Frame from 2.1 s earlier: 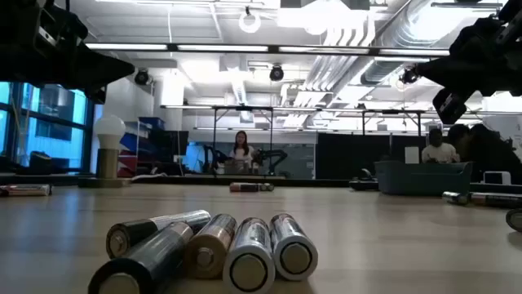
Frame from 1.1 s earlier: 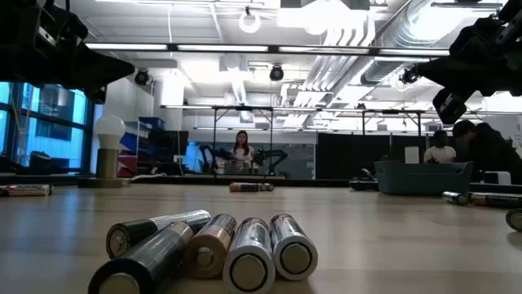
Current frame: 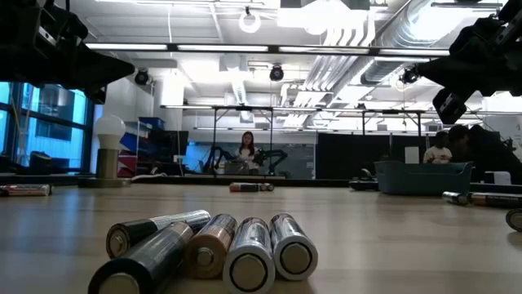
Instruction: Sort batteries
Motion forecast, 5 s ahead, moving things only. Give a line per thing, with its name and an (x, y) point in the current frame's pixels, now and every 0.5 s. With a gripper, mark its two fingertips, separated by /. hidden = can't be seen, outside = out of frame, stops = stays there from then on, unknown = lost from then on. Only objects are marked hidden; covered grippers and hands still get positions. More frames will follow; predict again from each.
silver battery with red marking: (26, 190) (26, 190) (26, 190) (26, 190) (26, 190) (33, 191) (48, 191) (62, 191) (73, 190) stops
robot's left gripper: (133, 70)/(133, 69) (160, 4)/(160, 4) (58, 88)/(58, 88) (12, 155)/outside (7, 174)/outside outside (29, 198)/(27, 199) (44, 173)/(44, 173) (93, 168)/(97, 165) (75, 181)/(103, 177) (53, 191)/(86, 189)

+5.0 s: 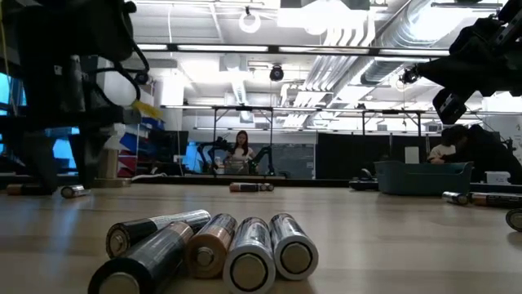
black and copper battery: (30, 189) (30, 189) (30, 189) (30, 189) (30, 189) (30, 189) (30, 189) (29, 191) (285, 100) (365, 116) hidden
robot's left gripper: (53, 191)/(86, 189) (63, 203)/(68, 203) (63, 77)/(63, 72) outside outside outside (31, 183)/(24, 189) (41, 194)/(40, 195) (293, 95)/(294, 92) (375, 108)/(377, 106) (390, 132)/(394, 130)

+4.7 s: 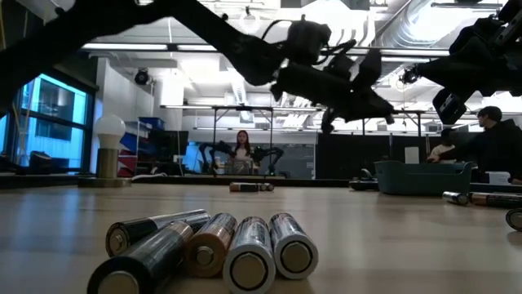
black and silver battery: (157, 233) (157, 233) (157, 233) (157, 233) (157, 233) (157, 233) (157, 233) (157, 233) (157, 233) (118, 227) (84, 222)
black and silver battery: (520, 219) (520, 219) (520, 219) (520, 219) (520, 219) (520, 219) (520, 219) (520, 219) (520, 219) (515, 217) (506, 216)
robot's left gripper: (389, 112)/(391, 110) (386, 133)/(397, 127) (329, 114)/(338, 106) (241, 133)/(244, 118) (129, 113)/(83, 91) (200, 87)/(176, 52) (229, 124)/(254, 80) (140, 166)/(160, 141) (160, 217)/(189, 205) (137, 259)/(161, 263) (89, 251)/(95, 265)

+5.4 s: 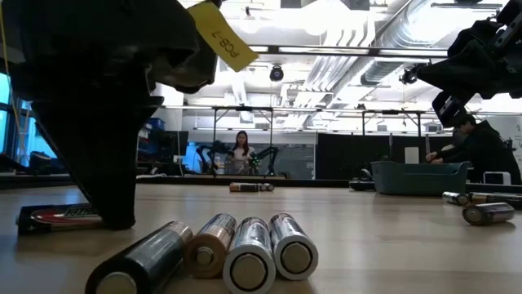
black and copper battery: (140, 262) (141, 262) (139, 262) (141, 262) (140, 262) (117, 263) (93, 263) hidden (365, 33) hidden hidden
black and copper battery: (210, 246) (210, 246) (210, 246) (210, 246) (210, 246) (199, 245) (187, 244) (175, 243) stops
black and silver battery: (489, 214) (467, 211) (482, 212) (485, 213) (480, 212) stops
robot's left gripper: (81, 258)/(82, 261) (66, 9)/outside outside outside (195, 15)/outside (211, 251)/outside outside outside outside (379, 101)/(381, 99) (385, 129)/(392, 124)

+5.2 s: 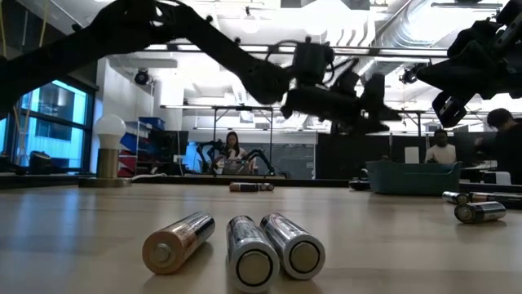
black and copper battery: (179, 243) (180, 243) (181, 243) (182, 243) (182, 243) (182, 243) (175, 243) (172, 235) (295, 135) (338, 129) hidden
silver Energizer battery: (294, 247) (294, 247) (294, 247) (294, 247) (294, 247) (294, 247) (334, 249) (407, 254) (445, 257) (410, 255) (374, 252)
robot's left gripper: (390, 123)/(402, 114) (361, 98)/(362, 79) (263, 41)/(219, 16) (211, 56)/(142, 27) (165, 187)/(62, 214) (228, 198)/(156, 216) (189, 266)/(113, 280) (134, 283)/(118, 286) (288, 137)/(287, 138) (338, 134)/(340, 133) (385, 146)/(389, 144)

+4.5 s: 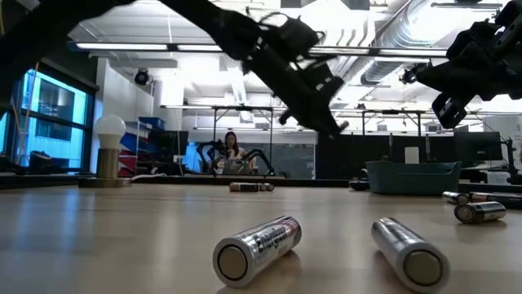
silver Energizer battery: (257, 251) (247, 249) (233, 247) (226, 246) stops
silver Energizer battery: (410, 255) (374, 252) (350, 250) (342, 249) (341, 249) (340, 249) (340, 249) (340, 249) (343, 247) (358, 243) (344, 237)
robot's left gripper: (338, 134)/(340, 133) (385, 146)/(389, 144) (349, 110)/(357, 97) (285, 35)/(288, 5) outside outside outside outside outside outside outside
robot's right gripper: (417, 80)/(417, 80) (417, 80)/(417, 80) (417, 80)/(417, 80) (417, 80)/(417, 80) (408, 26)/(408, 26) outside outside (455, 134)/(382, 148) (389, 205)/(323, 200) (395, 264)/(378, 259) (367, 251)/(355, 248)

